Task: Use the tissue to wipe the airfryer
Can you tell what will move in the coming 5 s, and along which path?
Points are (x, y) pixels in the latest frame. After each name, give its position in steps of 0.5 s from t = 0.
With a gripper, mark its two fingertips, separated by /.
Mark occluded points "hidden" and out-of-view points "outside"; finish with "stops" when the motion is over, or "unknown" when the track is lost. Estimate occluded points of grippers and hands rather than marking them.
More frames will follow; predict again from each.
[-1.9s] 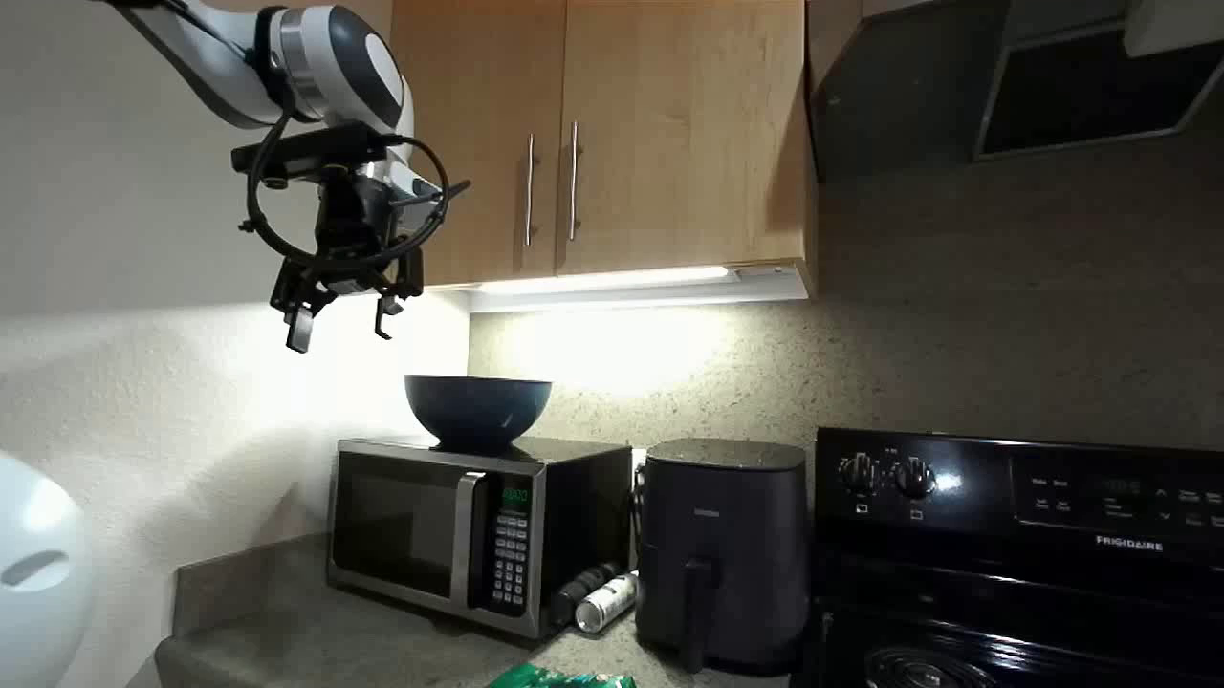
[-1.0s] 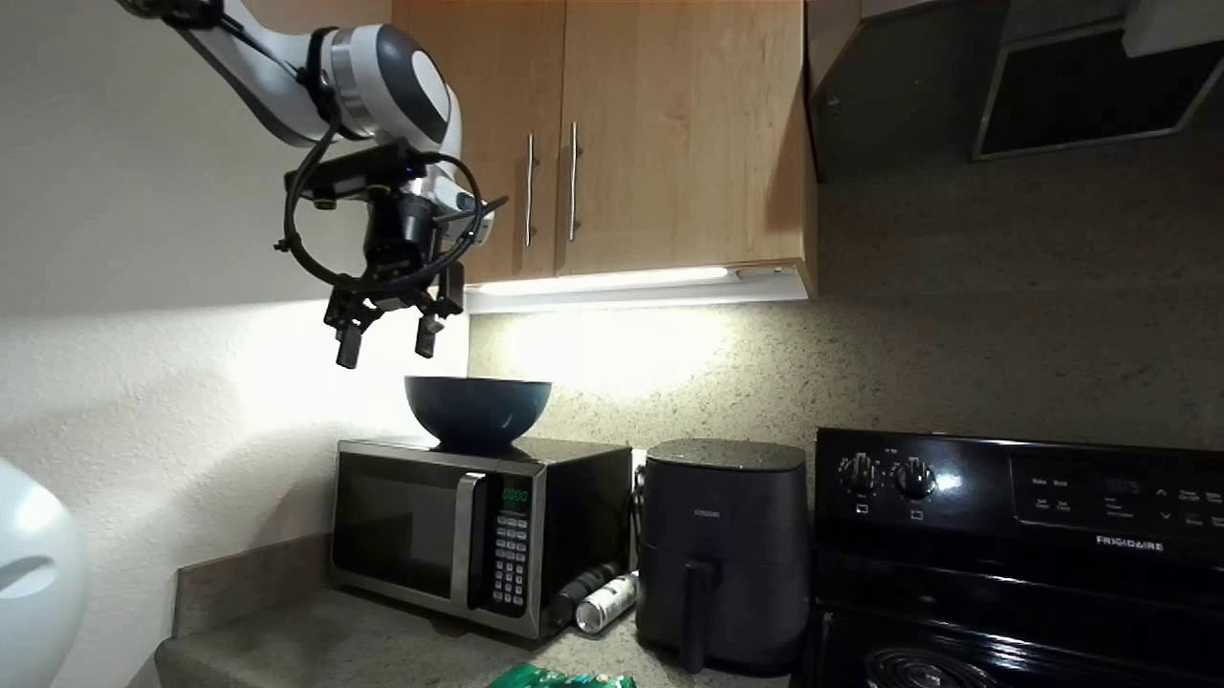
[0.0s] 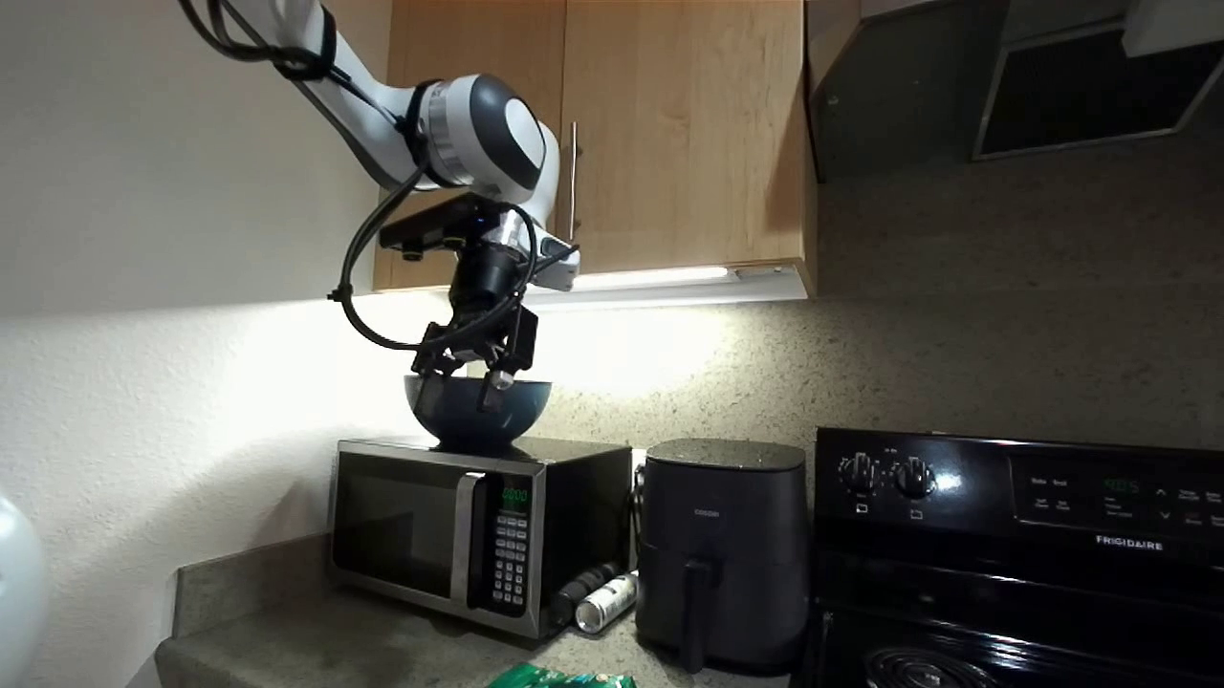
gripper: (486, 414)/(429, 418) (548, 511)/(496, 509) (549, 506)/(496, 504) (639, 597)/(598, 580) (678, 654)/(642, 631) outside/(645, 673) outside outside outside outside outside

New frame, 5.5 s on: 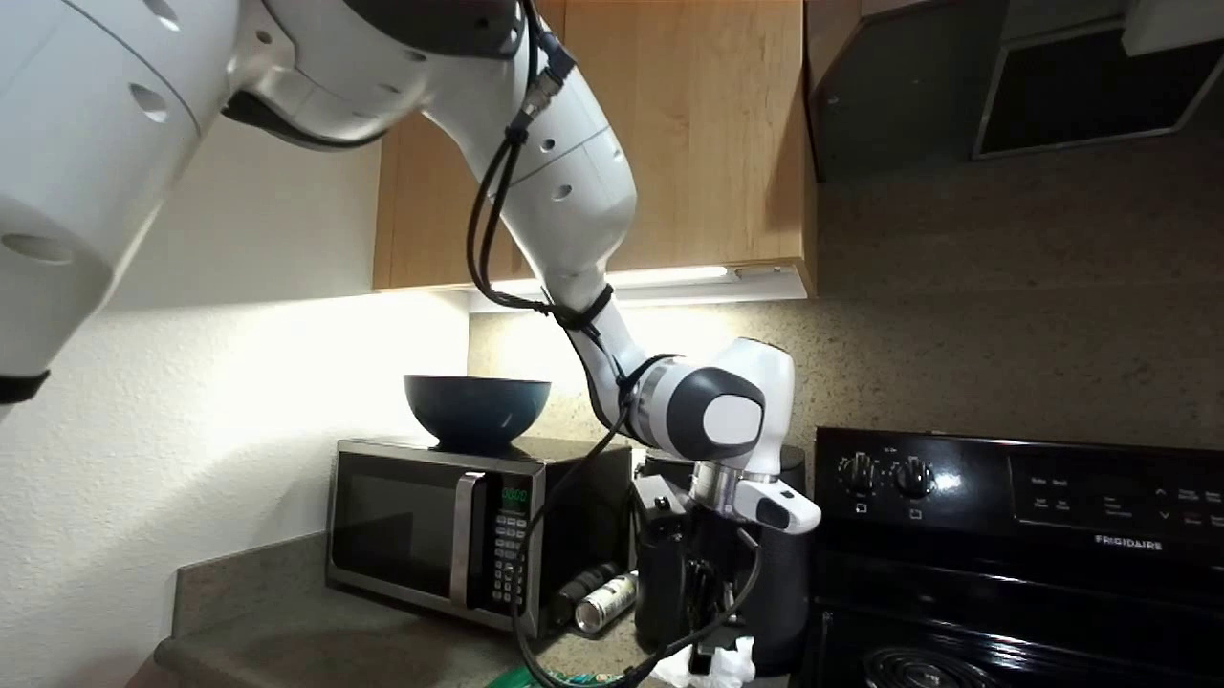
white crumpled tissue: (712, 671) (704, 636) (699, 565) (713, 510) (721, 515) (738, 519) (759, 520) (780, 521) (767, 563) (757, 574) (751, 569)
gripper: (699, 676)/(699, 674) (696, 659)/(695, 658) (685, 564)/(684, 563) (708, 497)/(708, 496) (715, 514)/(715, 512) (751, 540)/(752, 539) (784, 591)/(785, 590) (780, 534)/(781, 532) (768, 548)/(768, 546) (751, 595)/(751, 592) (743, 562)/(744, 559)

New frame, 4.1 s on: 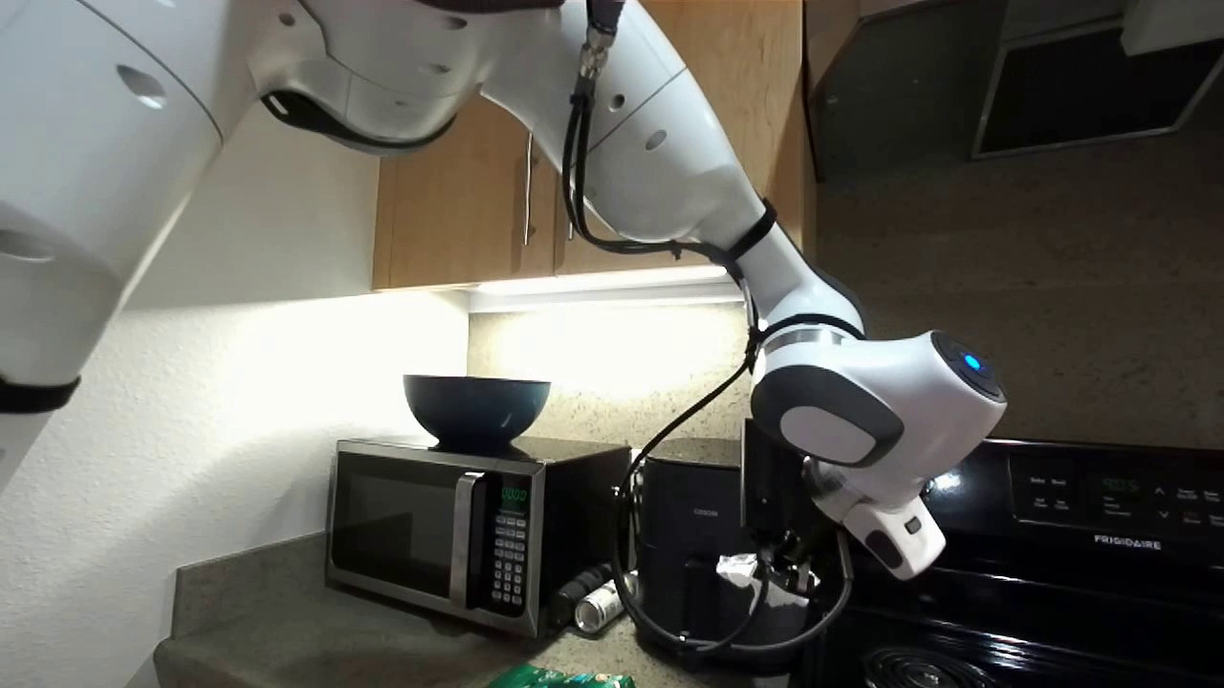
white crumpled tissue: (761, 577) (756, 572) (750, 568) (737, 558) (686, 518) (686, 504) (720, 505) (765, 502) (782, 529) (775, 571) (779, 536)
gripper: (759, 575)/(759, 572) (750, 583)/(750, 580) (742, 561)/(742, 558) (744, 560)/(745, 558) (678, 506)/(678, 505) (659, 501)/(659, 499) (673, 503)/(674, 502) (782, 491)/(783, 489) (796, 501)/(797, 499) (777, 577)/(778, 575) (776, 565)/(777, 563)

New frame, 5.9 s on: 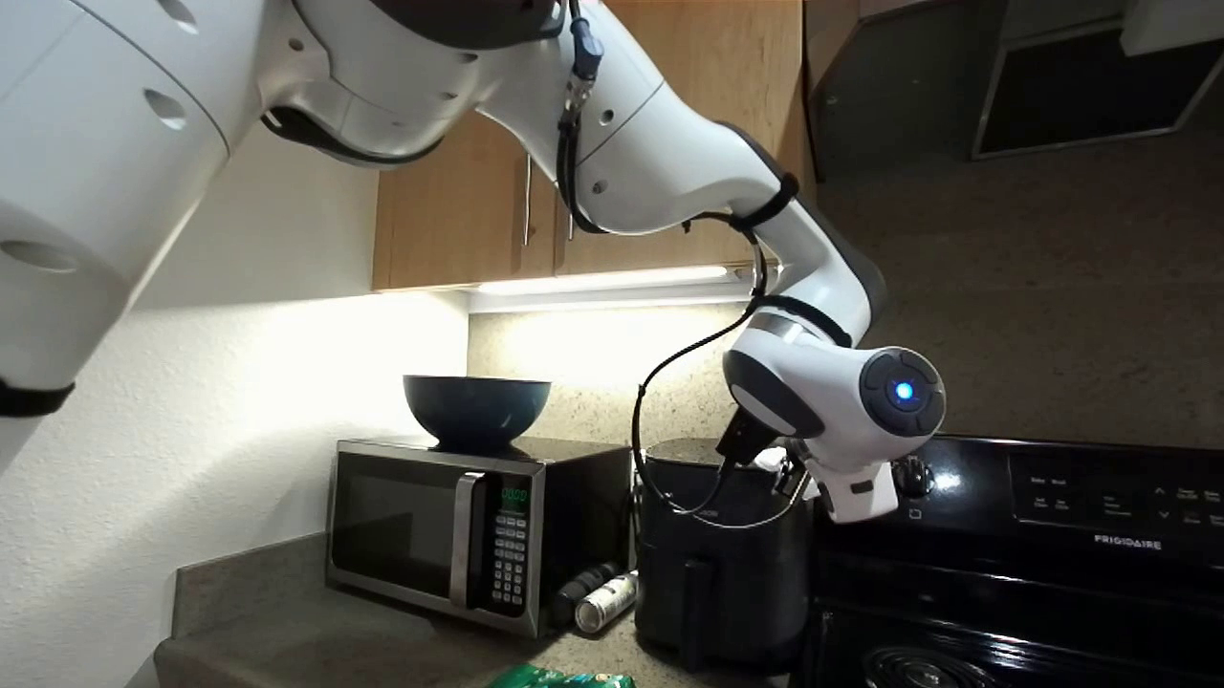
white crumpled tissue: (786, 472) (780, 504) (772, 532) (759, 566) (757, 520) (754, 466) (757, 448) (767, 472) (743, 532) (733, 552) (737, 529)
gripper: (788, 464)/(789, 462) (783, 513)/(783, 512) (774, 532)/(774, 531) (753, 566)/(753, 565) (752, 513)/(753, 512) (742, 408)/(743, 406) (749, 442)/(750, 440) (757, 463)/(758, 461) (736, 532)/(737, 530) (728, 546)/(728, 545) (726, 517)/(727, 516)

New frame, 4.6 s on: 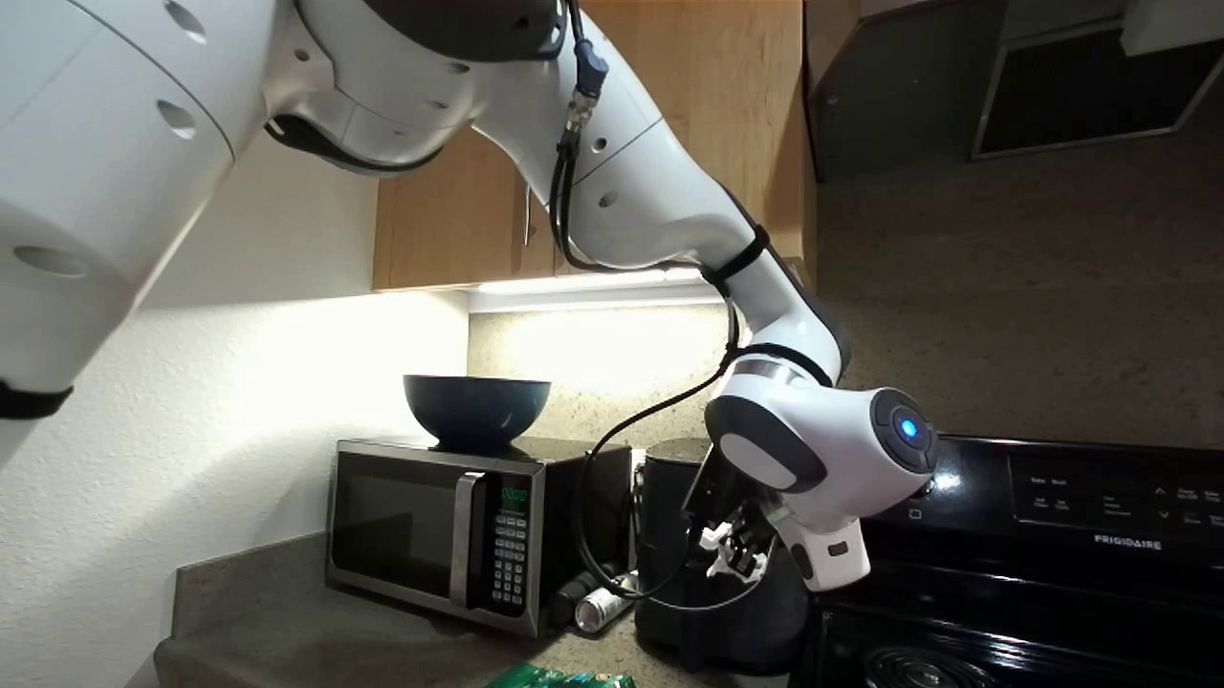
white crumpled tissue: (732, 552) (738, 524) (772, 495) (792, 505) (799, 557) (797, 608) (793, 569) (790, 531) (778, 532) (748, 593) (747, 580)
gripper: (726, 544)/(727, 543) (731, 510)/(732, 509) (769, 466)/(770, 464) (781, 466)/(783, 464) (800, 545)/(801, 544) (787, 587)/(788, 586) (790, 575)/(791, 573) (792, 502)/(793, 501) (782, 500)/(783, 498) (735, 607)/(736, 605) (753, 571)/(754, 569)

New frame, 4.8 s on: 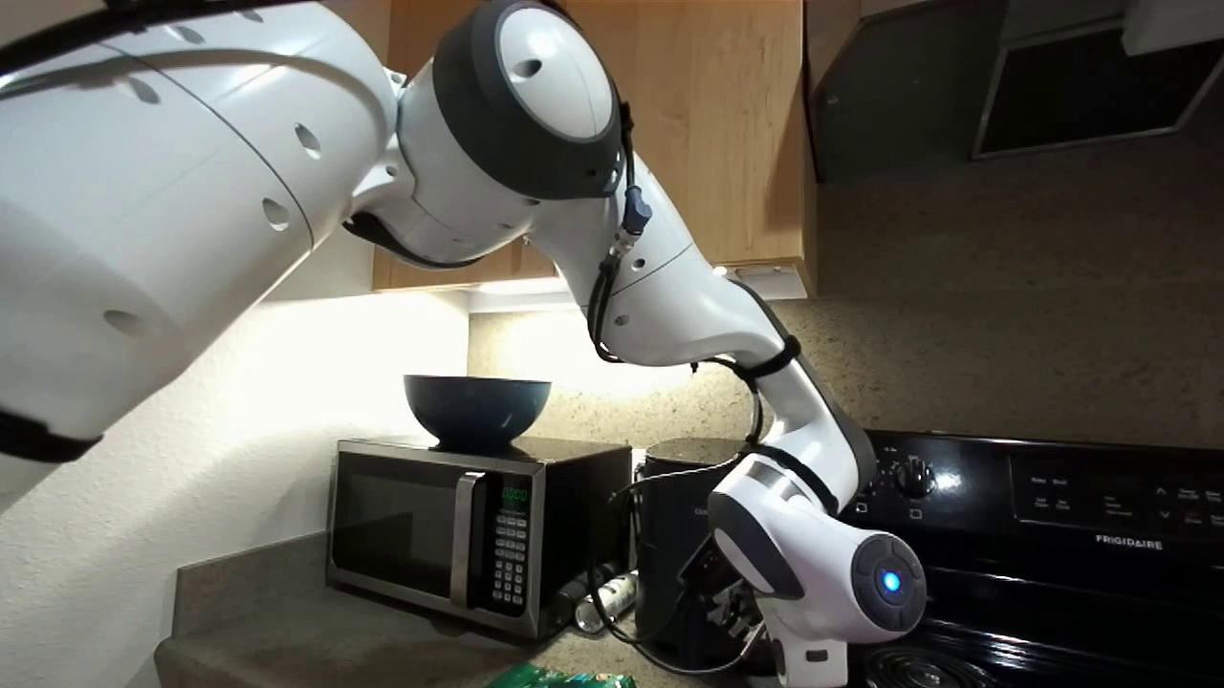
white crumpled tissue: (736, 608) (764, 539) (782, 512) (772, 584) (752, 583) (734, 559) (773, 619) hidden (801, 650) (795, 629) (813, 659)
gripper: (733, 599)/(735, 598) (774, 513)/(775, 511) (781, 493)/(782, 492) (784, 599)/(785, 598) (749, 588)/(750, 586) (718, 544)/(718, 543) (795, 649)/(796, 647) (814, 672)/(824, 645) (802, 649)/(827, 590) (792, 620)/(825, 551) (828, 655)/(856, 579)

